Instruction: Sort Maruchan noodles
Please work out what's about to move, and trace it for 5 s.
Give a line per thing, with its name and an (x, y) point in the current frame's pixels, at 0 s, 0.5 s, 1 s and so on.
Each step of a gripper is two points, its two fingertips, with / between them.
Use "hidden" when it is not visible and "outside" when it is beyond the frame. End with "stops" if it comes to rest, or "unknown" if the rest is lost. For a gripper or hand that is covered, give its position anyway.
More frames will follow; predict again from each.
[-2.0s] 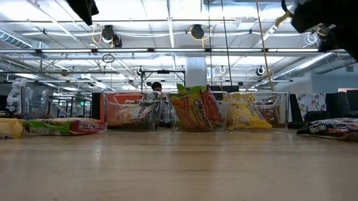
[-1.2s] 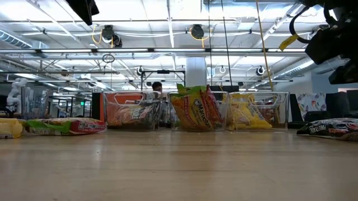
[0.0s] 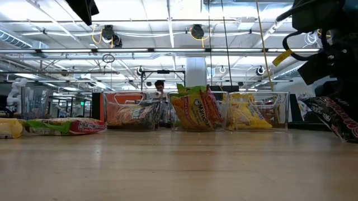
black Maruchan Fire Noodle packet: (338, 118) (335, 129) (336, 128) (341, 124) (344, 125) (344, 127) stops

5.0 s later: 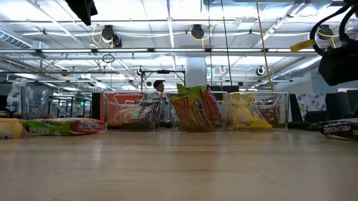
robot's right gripper: outside (353, 47)/(347, 60) outside/(355, 63) outside outside outside outside outside outside outside outside

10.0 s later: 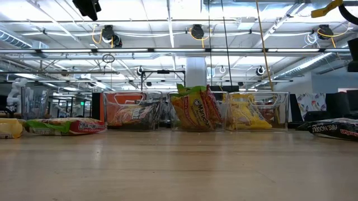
black Maruchan Fire Noodle packet: (337, 129) (337, 129) (337, 129) (336, 129) (334, 129) (331, 129) (331, 128) (334, 122) (334, 112) (308, 91) (245, 72)
robot's right gripper: outside outside outside outside outside outside outside outside (348, 85)/(348, 85) (287, 55)/(287, 55) (235, 40)/(235, 40)

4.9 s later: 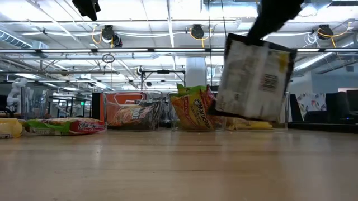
black Maruchan Fire Noodle packet: (254, 78) (209, 47) (183, 50) (157, 53) (143, 62) (140, 86) (126, 100) stops
robot's left gripper: (95, 20)/(94, 19) (84, 24)/(83, 22) (77, 25)/(76, 23) (56, 11)/(55, 9) outside outside outside outside (27, 23)/(26, 20) (39, 54)/(36, 51) (18, 87)/(14, 86)
robot's right gripper: (245, 44)/(245, 44) (202, 18)/(202, 18) (167, 12)/(167, 12) (143, 20)/(143, 20) (142, 32)/(142, 32) (136, 59)/(136, 59) (136, 64)/(136, 64) (123, 48)/(123, 48) (114, 19)/(116, 25) outside outside

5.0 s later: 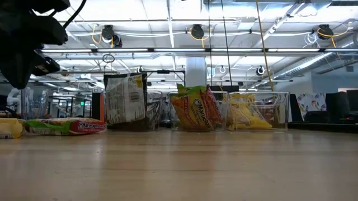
robot's left gripper: (18, 87)/(14, 86) (51, 98)/(49, 96) (61, 118)/(60, 118) (58, 131)/(56, 132) (58, 131)/(56, 131) (52, 132)/(50, 133) (52, 133)/(50, 133) (46, 112)/(44, 112) (28, 71)/(26, 70) (18, 41)/(16, 39) (15, 42)/(14, 40)
robot's right gripper: outside outside outside outside outside outside outside outside outside (108, 4)/(110, 12) (71, 41)/(76, 49)

